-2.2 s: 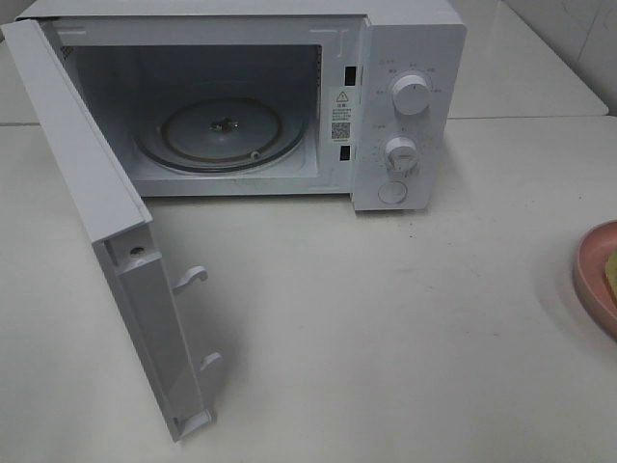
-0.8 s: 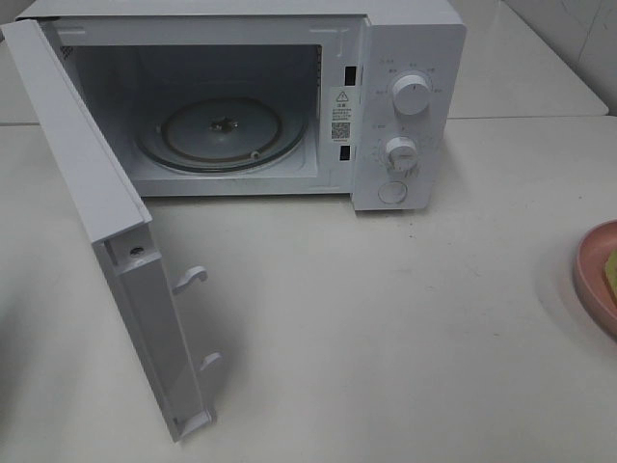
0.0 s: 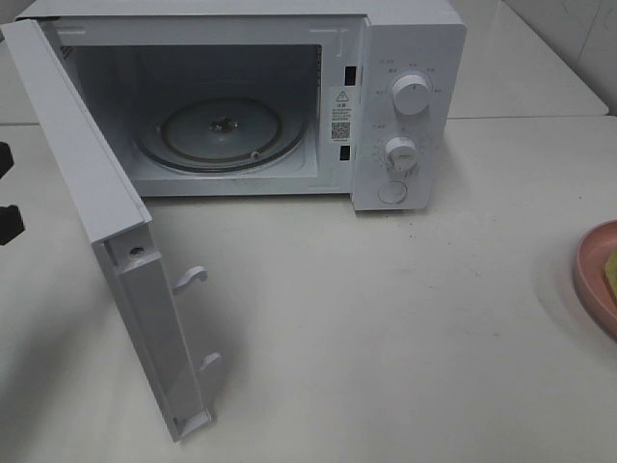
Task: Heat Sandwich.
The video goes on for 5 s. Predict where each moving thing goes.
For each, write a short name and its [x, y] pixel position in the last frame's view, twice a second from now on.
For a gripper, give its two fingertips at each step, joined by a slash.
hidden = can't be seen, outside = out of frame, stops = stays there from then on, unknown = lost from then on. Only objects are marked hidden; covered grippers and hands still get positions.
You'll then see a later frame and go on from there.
white microwave door: [98, 222] [128, 210] [163, 173] [199, 136] [201, 127] [202, 122] stops
left gripper: [9, 156]/[19, 221] [71, 152]/[102, 205] [149, 121]/[189, 164] [228, 89]/[277, 123] [264, 87]/[315, 119] [300, 88]/[351, 118] [323, 91]/[375, 119] [313, 98]/[364, 127] [316, 130]/[351, 158] [340, 171]/[351, 198] outside

